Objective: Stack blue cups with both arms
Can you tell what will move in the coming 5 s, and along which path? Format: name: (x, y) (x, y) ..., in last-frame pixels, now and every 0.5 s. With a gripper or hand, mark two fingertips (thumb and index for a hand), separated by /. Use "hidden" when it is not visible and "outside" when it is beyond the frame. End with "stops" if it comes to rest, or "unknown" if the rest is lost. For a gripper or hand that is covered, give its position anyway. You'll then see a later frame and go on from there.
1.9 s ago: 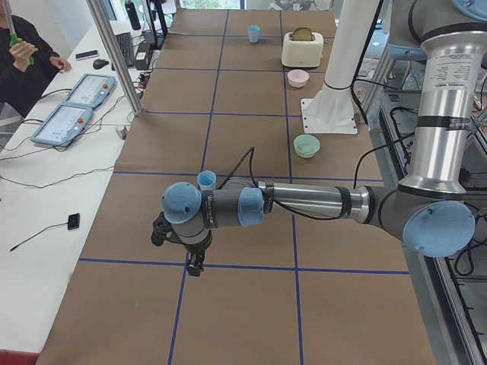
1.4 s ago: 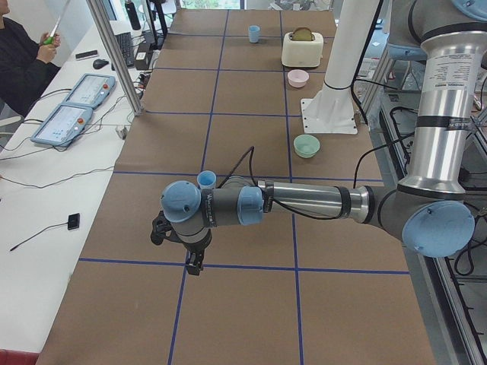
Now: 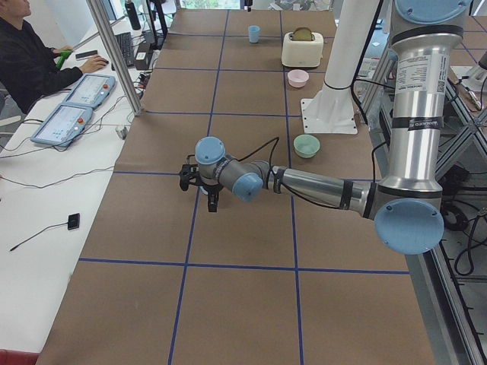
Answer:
light blue cup: (207, 182) (207, 182) (207, 182) (207, 182) (207, 182) (207, 182) (207, 182) (207, 182) (207, 182) (208, 181) (208, 166)
robot's left gripper: (214, 209)/(216, 187) (210, 194)/(212, 174) (210, 190)/(212, 171) (213, 191)/(215, 174) (213, 188)/(215, 174) (210, 188)/(212, 174) (206, 192)/(208, 178) (205, 191)/(206, 179) (205, 193)/(207, 183) (206, 187)/(206, 186) (207, 176)/(207, 175)
robot's right gripper: (249, 11)/(246, 6) (250, 18)/(246, 12) (251, 23)/(246, 18) stops

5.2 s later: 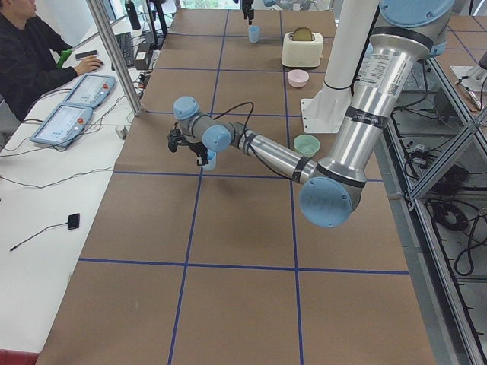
light blue cup: (208, 159) (216, 139) (223, 119) (230, 108) (237, 106) (241, 105) stops
light blue cup: (253, 33) (253, 33) (253, 33) (253, 34) (252, 34) (248, 33) (243, 29) (236, 25) (229, 26) (232, 50) (236, 70)
robot's left gripper: (206, 164)/(206, 163) (209, 134)/(209, 133) (220, 117)/(220, 117) (231, 108)/(231, 108) (238, 107)/(238, 106) (244, 107)/(244, 106) (244, 109)/(243, 109) (243, 108)/(243, 107) (239, 105)/(236, 93) (227, 113)/(225, 98) (211, 135)/(214, 120)
robot's right gripper: (250, 25)/(246, 20) (254, 27)/(249, 22) (255, 29)/(250, 24) (252, 30)/(250, 27) (250, 29)/(250, 29) (247, 29)/(247, 29) (241, 24)/(241, 24) (235, 19)/(235, 19) (225, 21)/(225, 21) (229, 44)/(229, 44) (233, 68)/(233, 67)

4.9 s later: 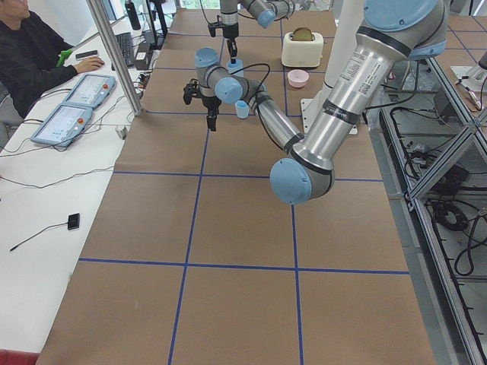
light blue cup: (235, 68) (238, 77) (242, 86) (245, 93) (246, 95) hidden hidden hidden hidden (242, 105) (242, 105)
hand on the right: (94, 58)/(104, 62) (94, 58)/(104, 62) (94, 58)/(104, 62) (94, 58)/(104, 62) (94, 58)/(104, 62) (89, 56)/(99, 60) (84, 54)/(94, 58) (79, 53)/(89, 57) stops
robot's left gripper: (214, 130)/(217, 114) (204, 151)/(210, 135) (203, 154)/(210, 138) (203, 154)/(210, 138) (203, 155)/(210, 139) (203, 155)/(210, 139) (203, 155)/(210, 139) (203, 155)/(210, 139) (196, 157)/(204, 141) (184, 173)/(194, 155) (170, 206)/(184, 186)
robot's right gripper: (233, 63)/(233, 63) (236, 79)/(236, 78) (241, 85)/(241, 85) (242, 88)/(242, 87) (243, 89)/(243, 89) (243, 88)/(242, 88) (242, 88)/(241, 87) (242, 89)/(239, 83) (228, 77)/(225, 69) (205, 52)/(205, 44) (204, 27)/(203, 20)

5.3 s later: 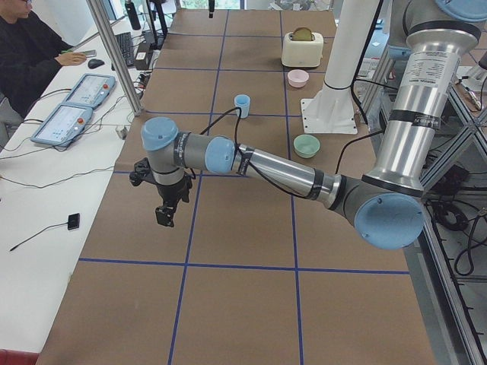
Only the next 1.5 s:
robot's left gripper: (171, 226)/(186, 203) (180, 250)/(193, 225) (195, 262)/(204, 236) (197, 264)/(206, 237)
robot's right gripper: (211, 18)/(210, 11) (230, 10)/(229, 4) (238, 10)/(237, 4) (238, 10)/(238, 4)

